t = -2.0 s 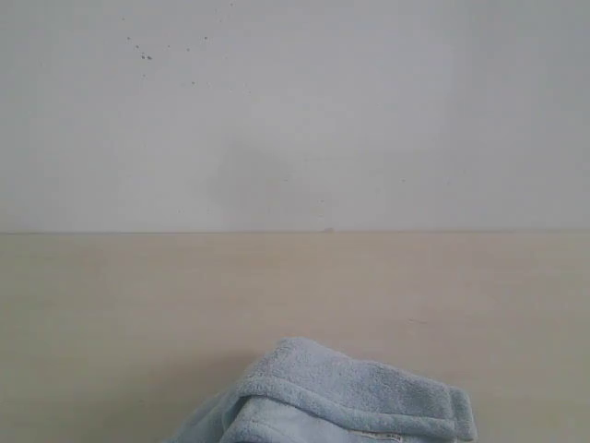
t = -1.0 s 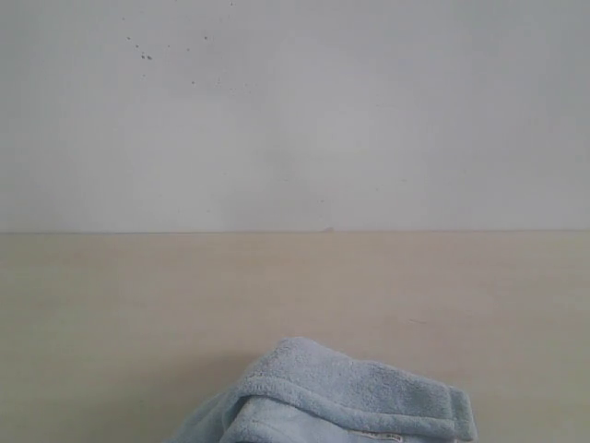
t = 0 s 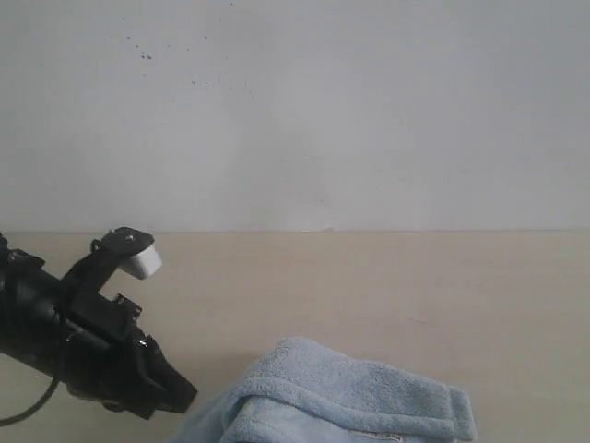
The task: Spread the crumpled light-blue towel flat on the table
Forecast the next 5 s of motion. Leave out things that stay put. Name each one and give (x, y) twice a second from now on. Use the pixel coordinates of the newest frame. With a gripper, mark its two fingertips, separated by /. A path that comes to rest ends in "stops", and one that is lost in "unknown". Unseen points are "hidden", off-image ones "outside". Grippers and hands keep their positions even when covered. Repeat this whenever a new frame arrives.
light-blue towel: (328, 408) (328, 408) (332, 408) (303, 391) (253, 378) (251, 380) (252, 383) (252, 383) (250, 382) (244, 379) (242, 371)
robot's left gripper: (185, 395)/(190, 400) (214, 436)/outside outside (257, 347)/(259, 351) (226, 302)/(227, 306) (221, 308)/(222, 313) (217, 310)/(218, 315) stops
robot's right gripper: outside outside outside outside (431, 230)/(431, 230) outside outside outside outside outside (286, 421)/(329, 391)

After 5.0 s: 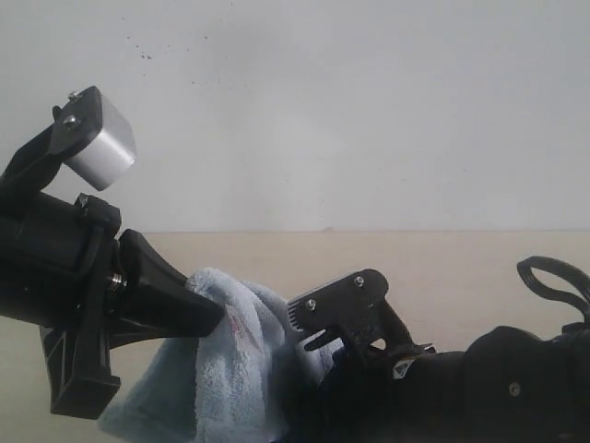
light-blue towel: (242, 371) (256, 373) (332, 362) (351, 385) (371, 392) (370, 393) (368, 389) (366, 386) (350, 383) (354, 392) (351, 390)
robot's left gripper: (215, 312)/(216, 316) (209, 316)/(210, 321) (110, 299)/(111, 304) (70, 287)/(88, 318) (64, 267)/(139, 296) outside outside (159, 386)/(162, 388) (74, 399)/(77, 401) (119, 371)/(122, 374) (120, 341)/(157, 356)
robot's right gripper: (286, 421)/(329, 391) (321, 365)/(323, 364) (571, 282)/(573, 282) outside outside outside outside outside outside outside outside

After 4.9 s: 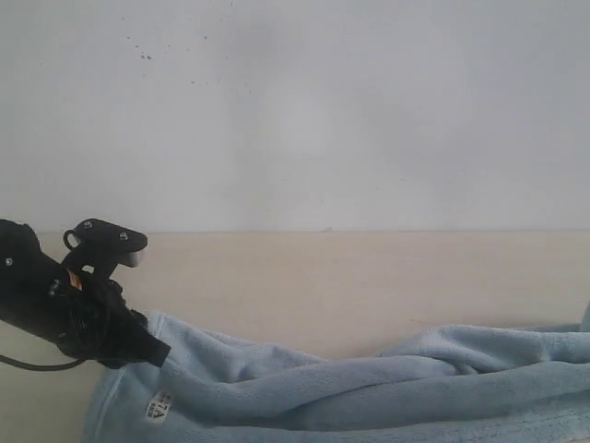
light-blue towel: (350, 389) (352, 390) (352, 390) (344, 380) (319, 347) (303, 339) (304, 288) (316, 200) (326, 341) (328, 374) (328, 375)
robot's left gripper: (124, 343)/(150, 355) (121, 336)/(162, 351) (72, 431)/outside outside (108, 382)/(112, 383) (15, 227)/(19, 228) (52, 218)/(57, 218) (63, 132)/(66, 131) (10, 381)/(14, 381) outside outside
robot's right gripper: outside/(460, 160) outside outside outside outside outside outside outside outside outside outside

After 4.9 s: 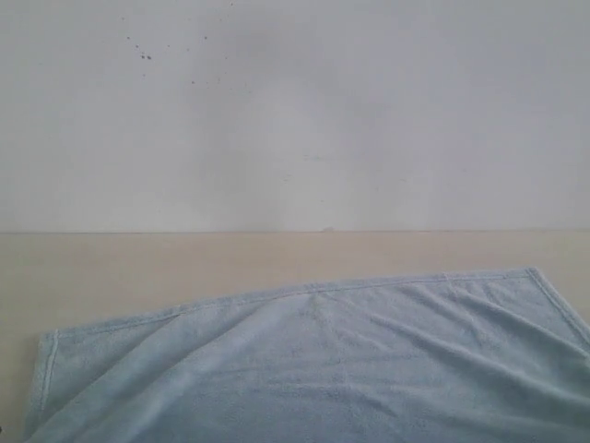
robot's left gripper: outside outside/(23, 399) (53, 331)/(56, 332) (65, 343)/(68, 344) (56, 332)/(59, 332) (59, 293)/(62, 293) (97, 250)/(99, 250) (118, 262)/(121, 263) (117, 256)/(120, 257) (61, 335)/(65, 335) (59, 343)/(62, 343)
robot's right gripper: outside outside outside outside outside outside (549, 264)/(550, 264) (524, 289)/(525, 289) (522, 247)/(522, 247) (526, 235)/(526, 235) (525, 236)/(525, 236)

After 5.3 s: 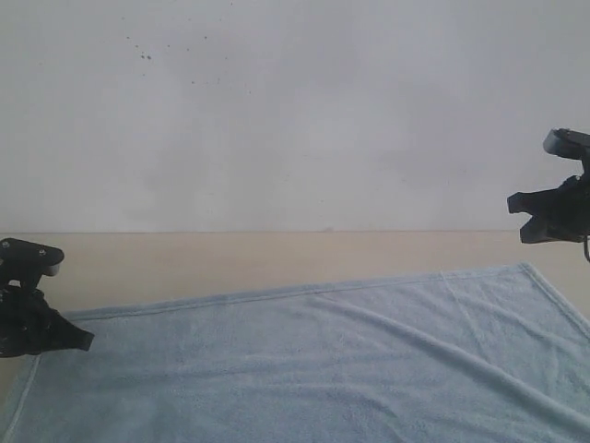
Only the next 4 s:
robot's left gripper: (53, 339)/(56, 340) (21, 237)/(24, 237) outside outside stops
robot's right gripper: (524, 237)/(524, 237) (531, 191)/(531, 191) outside outside outside outside outside outside outside

